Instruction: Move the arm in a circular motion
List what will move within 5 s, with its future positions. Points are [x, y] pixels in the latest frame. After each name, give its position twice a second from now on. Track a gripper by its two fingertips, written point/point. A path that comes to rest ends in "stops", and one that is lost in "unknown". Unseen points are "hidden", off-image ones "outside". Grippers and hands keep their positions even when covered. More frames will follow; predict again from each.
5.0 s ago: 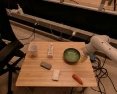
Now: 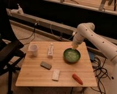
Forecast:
robot's right gripper: [72, 51]/[72, 45] [72, 52]/[72, 46] [71, 54]/[71, 48] [74, 52]/[72, 46] [71, 48]/[71, 47] [64, 45]/[64, 43] [66, 48]/[64, 42] [65, 49]/[64, 43] [66, 48]/[65, 42] [64, 49]/[63, 44] [67, 50]/[65, 45]

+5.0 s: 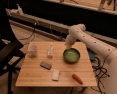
robot's right gripper: [67, 50]/[65, 45] [69, 47]/[69, 47] [80, 49]/[80, 48] [83, 51]/[83, 47] [81, 52]/[80, 48] [79, 50]/[78, 46] [75, 50]/[75, 46] [76, 50]/[75, 46] [76, 50]/[75, 49] [78, 58]/[78, 57] [77, 63]/[76, 57]

